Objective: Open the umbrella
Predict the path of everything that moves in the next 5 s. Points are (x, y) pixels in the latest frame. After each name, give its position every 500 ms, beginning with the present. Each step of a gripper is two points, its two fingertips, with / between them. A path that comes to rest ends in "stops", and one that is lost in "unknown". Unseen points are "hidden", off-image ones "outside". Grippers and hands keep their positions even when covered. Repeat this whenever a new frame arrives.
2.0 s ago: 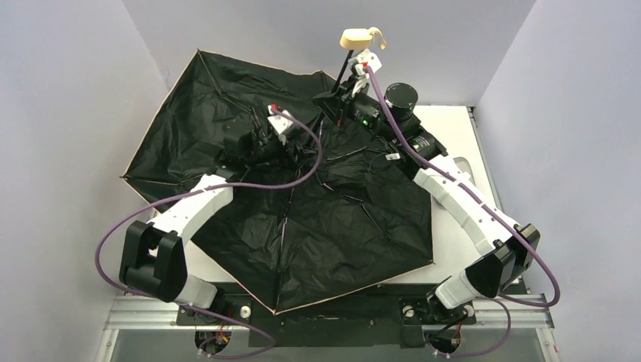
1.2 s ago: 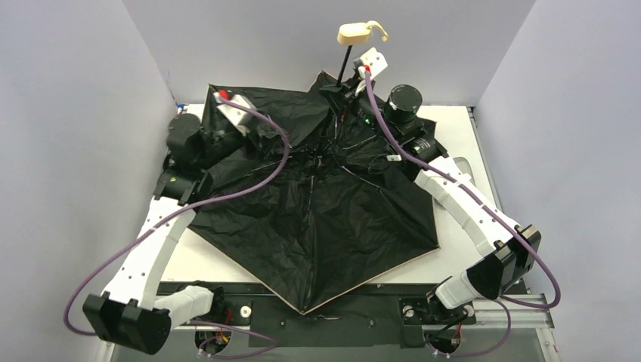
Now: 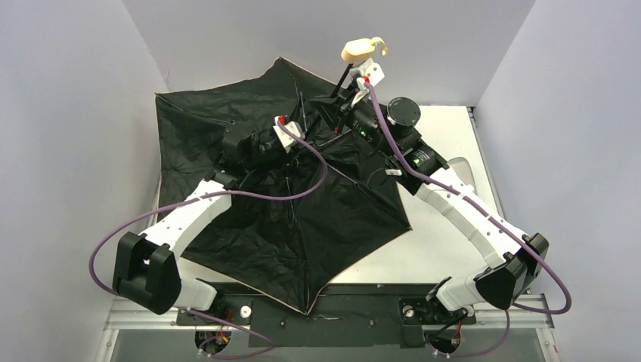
beige umbrella with black lining: (278, 182) (272, 185) (270, 185) (270, 182) (263, 174) (218, 142) (174, 109) (166, 77) (184, 82) (201, 101) (218, 116)
robot's left gripper: (309, 136)/(310, 139) (303, 133)/(309, 144) (312, 127)/(315, 132) (309, 129)/(310, 133) (304, 132)/(305, 136) (274, 122)/(276, 126) (264, 110)/(265, 114) (272, 114)/(271, 116) (275, 126)/(273, 128) (268, 128)/(267, 130) (269, 128)/(268, 130)
robot's right gripper: (313, 98)/(314, 97) (315, 93)/(315, 93) (315, 92)/(316, 92) (314, 94)/(315, 93) (312, 99)/(312, 99) (324, 146)/(336, 132) (380, 135)/(400, 129) (358, 143)/(378, 125) (332, 207)/(343, 189) (333, 226)/(344, 210) (344, 230)/(346, 228)

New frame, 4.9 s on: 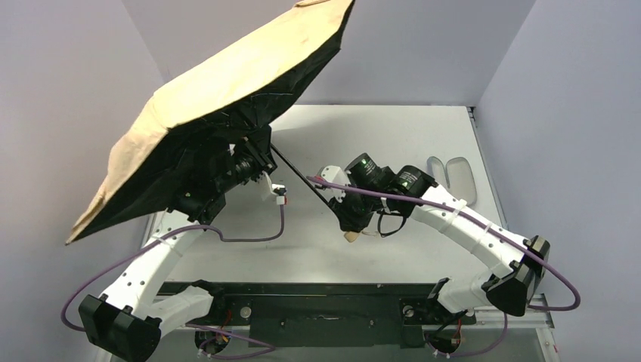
beige umbrella with black lining: (212, 115) (229, 116) (226, 102) (186, 96) (177, 95) (205, 95) (219, 99) (232, 103) (244, 107) stops
robot's left gripper: (268, 128)/(267, 130) (269, 127)/(268, 129) (265, 111)/(264, 113) (188, 84)/(187, 87) (203, 83)/(203, 85) (234, 87)/(233, 89) (240, 90)/(240, 92) (244, 91)/(243, 93) (244, 89)/(244, 91) (246, 88)/(245, 89) (248, 84)/(247, 86)
robot's right gripper: (342, 229)/(344, 227) (352, 226)/(352, 225) (346, 212)/(347, 211) (380, 246)/(380, 246) (359, 192)/(367, 181) (306, 187)/(319, 170) (315, 208)/(316, 207) (325, 210)/(325, 209) (328, 207)/(328, 207) (328, 205)/(328, 205) (328, 202)/(328, 201)

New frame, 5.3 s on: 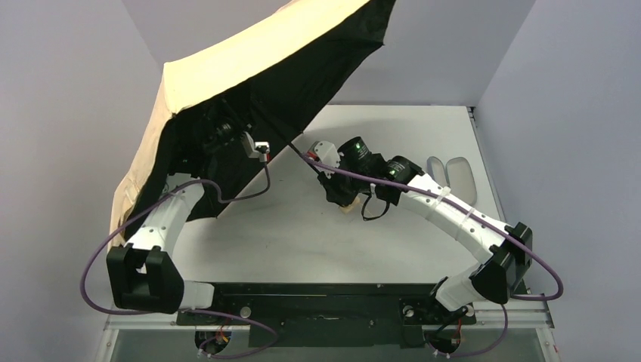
beige umbrella with black lining: (242, 105) (245, 115) (249, 105) (252, 95) (233, 112) (236, 116) (242, 116) (250, 112) (250, 108) (252, 101) (255, 97)
robot's left gripper: (247, 84)/(246, 86) (262, 115)/(255, 127) (262, 132)/(268, 156) (261, 123)/(276, 151) (263, 117)/(262, 129) (253, 107)/(253, 110) (260, 104)/(260, 106) (261, 106)/(261, 106) (260, 100)/(260, 101) (262, 85)/(261, 86) (263, 80)/(263, 81)
robot's right gripper: (328, 200)/(328, 199) (330, 205)/(330, 205) (322, 196)/(322, 196) (317, 193)/(317, 193) (317, 206)/(317, 206) (324, 206)/(324, 206) (324, 205)/(326, 203) (331, 216)/(331, 216) (331, 208)/(331, 208) (331, 198)/(331, 198) (332, 193)/(332, 193)

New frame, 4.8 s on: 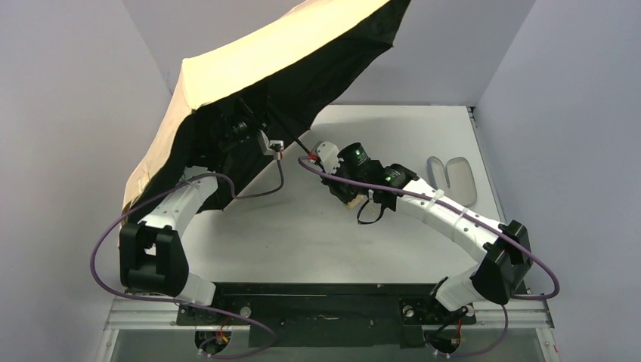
beige umbrella with black lining: (255, 98) (255, 95) (258, 88) (257, 87) (264, 88) (292, 79) (339, 60) (357, 74) (335, 106) (335, 111) (335, 116)
robot's left gripper: (262, 82)/(262, 83) (264, 75)/(264, 77) (268, 64)/(268, 66) (261, 60)/(258, 66) (279, 57)/(272, 71) (274, 88)/(267, 104) (251, 110)/(253, 132) (213, 152)/(235, 177) (205, 201)/(231, 223) (212, 211)/(236, 233) (212, 207)/(237, 224)
robot's right gripper: (332, 194)/(332, 194) (332, 189)/(332, 189) (332, 181)/(333, 181) (332, 183)/(332, 182) (336, 195)/(336, 195) (330, 187)/(330, 187) (353, 175)/(353, 175) (351, 173)/(351, 173) (331, 184)/(338, 184) (329, 205)/(353, 197) (363, 209)/(388, 193)

